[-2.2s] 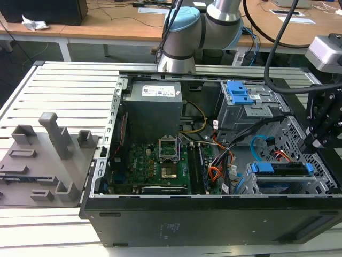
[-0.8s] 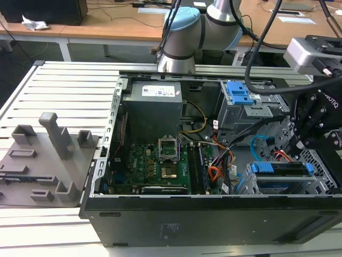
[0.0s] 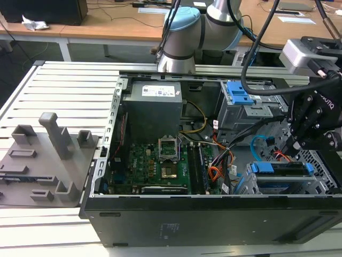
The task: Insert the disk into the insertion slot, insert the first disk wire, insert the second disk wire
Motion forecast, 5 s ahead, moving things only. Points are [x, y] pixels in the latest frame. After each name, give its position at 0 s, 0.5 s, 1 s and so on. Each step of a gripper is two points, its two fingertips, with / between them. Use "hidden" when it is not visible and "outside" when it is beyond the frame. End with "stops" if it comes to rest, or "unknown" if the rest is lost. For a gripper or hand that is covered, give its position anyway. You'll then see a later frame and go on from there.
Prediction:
gripper: [289, 150]/[289, 151] [289, 151]/[289, 151] [289, 151]/[289, 151] [287, 147]/[291, 155] [286, 145]/[291, 154] [287, 143]/[292, 152] [285, 137]/[291, 146] [282, 132]/[287, 140] [278, 132]/[283, 140] [269, 133]/[274, 142] [268, 136]/[273, 144]

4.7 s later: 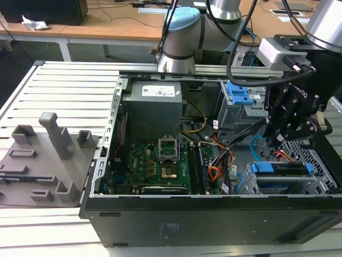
gripper: [268, 135]/[274, 143] [268, 136]/[273, 144] [269, 138]/[272, 142] [270, 139]/[271, 141] [270, 139]/[271, 141] [270, 139]/[271, 141] [270, 139]/[271, 141] [269, 138]/[270, 141] [271, 141]/[272, 144] [274, 145]/[275, 148] [276, 145]/[277, 148]

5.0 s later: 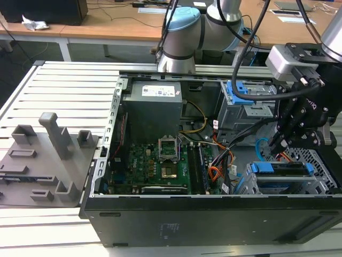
blue SATA data cable: [266, 148] [266, 149] [266, 150] [267, 151] [269, 152] [270, 153] stops
gripper: [276, 145]/[277, 148] [275, 146]/[277, 149] [276, 148]/[278, 151] [278, 151]/[280, 154] [281, 155]/[282, 158] [284, 157]/[285, 159] [285, 157]/[287, 160] [285, 158]/[287, 160] [285, 160]/[287, 163] stops

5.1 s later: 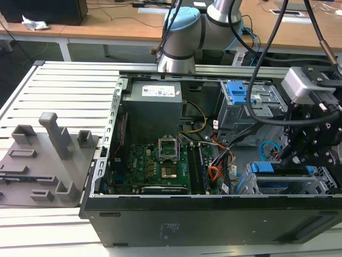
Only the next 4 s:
gripper: [285, 157]/[289, 163] [294, 146]/[297, 153] [298, 140]/[302, 147] [298, 140]/[302, 146] [300, 142]/[301, 143] [301, 143]/[301, 143] [301, 142]/[301, 143] [300, 143]/[300, 143] [295, 145]/[295, 145]

